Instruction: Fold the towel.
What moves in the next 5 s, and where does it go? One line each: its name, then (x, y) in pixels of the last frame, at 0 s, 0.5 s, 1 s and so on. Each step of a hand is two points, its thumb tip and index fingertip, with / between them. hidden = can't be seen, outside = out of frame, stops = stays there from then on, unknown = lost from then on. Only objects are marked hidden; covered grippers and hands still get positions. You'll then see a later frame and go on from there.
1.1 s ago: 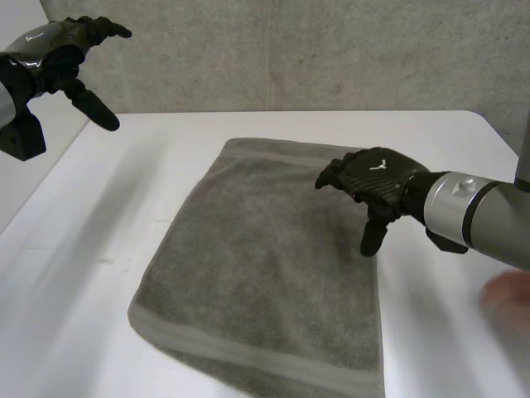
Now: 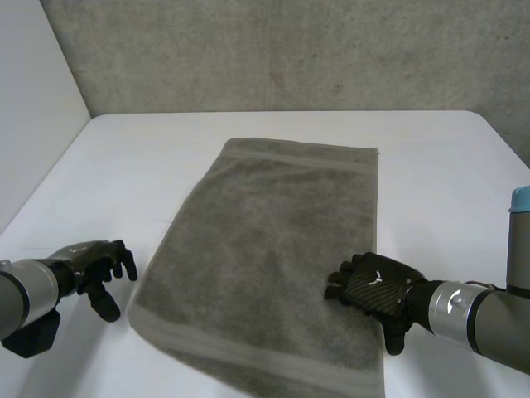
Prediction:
gray towel: (273, 269) (275, 269) (277, 270) (286, 272) (298, 277) (299, 276) (284, 254) (286, 259) (294, 268) (281, 217) (250, 96)
left black robot hand: (114, 317)/(133, 278) (133, 312)/(146, 281) (152, 302)/(161, 279) (172, 272)/(185, 250) (225, 347)/(251, 313) (190, 328)/(208, 297) (169, 224)/(183, 200) (166, 231)/(178, 212) (168, 277)/(180, 261) (146, 182)/(155, 167) (79, 27)/(89, 21)
right black robot hand: (394, 351)/(326, 296) (395, 353)/(326, 298) (386, 332)/(323, 276) (342, 219)/(305, 157) (261, 251)/(213, 206) (286, 274)/(259, 248) (340, 204)/(325, 183) (356, 192)/(332, 162) (351, 195)/(312, 153) (365, 110)/(342, 79) (426, 40)/(416, 23)

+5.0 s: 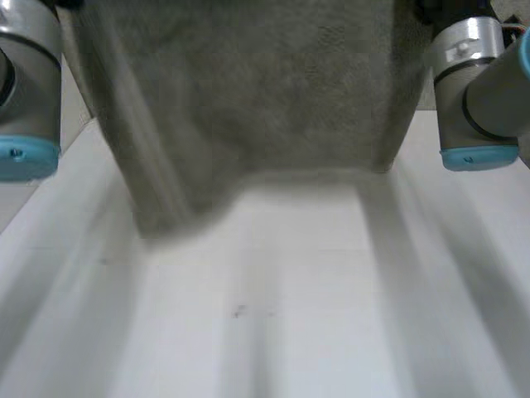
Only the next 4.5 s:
gray towel: (245, 83) (277, 207) (266, 236) (267, 236) (267, 236) (269, 210) (273, 159) (277, 108) (276, 97) (277, 208)
left black robot hand: (71, 5)/(81, 0) (134, 213)/(141, 196) (122, 255)/(130, 237) (120, 255)/(129, 238) (122, 258)/(131, 240) (114, 209)/(123, 193) (100, 112)/(109, 100) (86, 16)/(94, 7) (147, 197)/(154, 185) (108, 249)/(125, 232)
right black robot hand: (427, 20)/(418, 4) (412, 212)/(397, 184) (413, 265)/(380, 224) (397, 273)/(359, 241) (384, 266)/(353, 243) outside outside outside (397, 191)/(378, 163) (450, 235)/(426, 211)

